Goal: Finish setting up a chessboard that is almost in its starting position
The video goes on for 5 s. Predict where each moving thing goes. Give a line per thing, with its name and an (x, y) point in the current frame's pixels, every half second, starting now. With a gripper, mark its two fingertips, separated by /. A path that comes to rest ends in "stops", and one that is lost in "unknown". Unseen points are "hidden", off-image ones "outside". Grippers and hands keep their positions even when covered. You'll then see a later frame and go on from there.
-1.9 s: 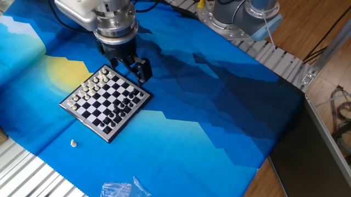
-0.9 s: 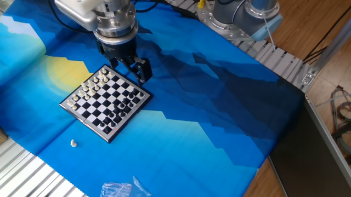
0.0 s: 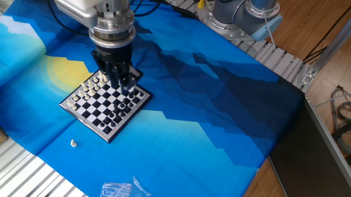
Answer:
gripper: (120, 88)/(120, 88) (119, 89)/(118, 89) (125, 84)/(125, 84) (127, 83)/(127, 83) (128, 83)/(127, 83) (128, 83)/(128, 83) (128, 84)/(128, 84) (127, 85)/(127, 85) (127, 84)/(127, 84) (125, 83)/(125, 83) (115, 83)/(115, 82)

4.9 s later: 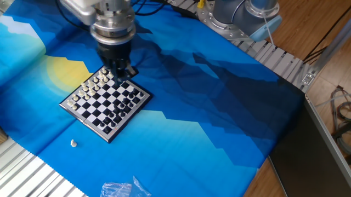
gripper: (118, 82)/(118, 82) (96, 90)/(96, 89) (80, 104)/(80, 104) (79, 105)/(78, 105) (76, 113)/(75, 113) (71, 131)/(70, 130) (68, 137)/(64, 133) (64, 136)/(64, 136) (68, 137)/(68, 137) (74, 140)/(74, 140) (76, 141)/(71, 137)

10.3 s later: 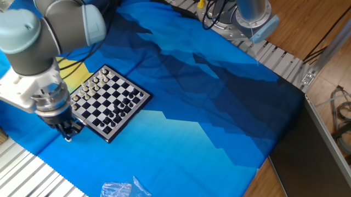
white chess knight: (68, 138) (60, 132) (52, 125) (48, 120) (43, 114) (41, 114) (41, 115) (41, 116) stops
gripper: (70, 137)/(67, 136) (60, 130)/(58, 129) (53, 122)/(51, 121) (48, 118)/(47, 117) (44, 112)/(42, 111) (41, 112)/(40, 111) (42, 113)/(40, 113) (41, 114)/(40, 113) stops

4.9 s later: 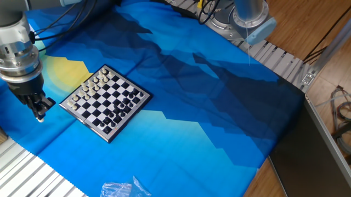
white chess knight: (40, 118) (51, 114) (64, 108) (69, 103) (69, 105) (71, 103) (75, 99) (79, 92) (83, 86) (81, 86) (78, 89)
gripper: (40, 116)/(39, 115) (48, 113)/(47, 112) (63, 106)/(62, 106) (70, 102)/(69, 101) (69, 102)/(68, 102) (70, 102)/(69, 102) (75, 98)/(74, 98) (78, 94)/(77, 94) (83, 84)/(83, 84) (82, 82)/(82, 81) (79, 84)/(79, 84)

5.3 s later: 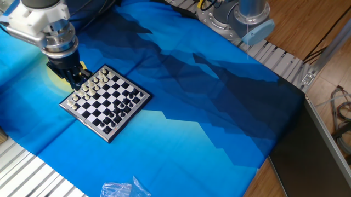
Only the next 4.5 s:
white chess knight: (77, 90) (76, 93) (78, 91) (78, 88) (77, 88) (76, 93) (75, 99) (75, 102) stops
gripper: (77, 87)/(77, 87) (76, 91)/(76, 91) (78, 89)/(78, 89) (79, 84)/(79, 84) (77, 84)/(76, 84) (76, 90)/(76, 90) (75, 96)/(75, 96) (76, 100)/(75, 100) stops

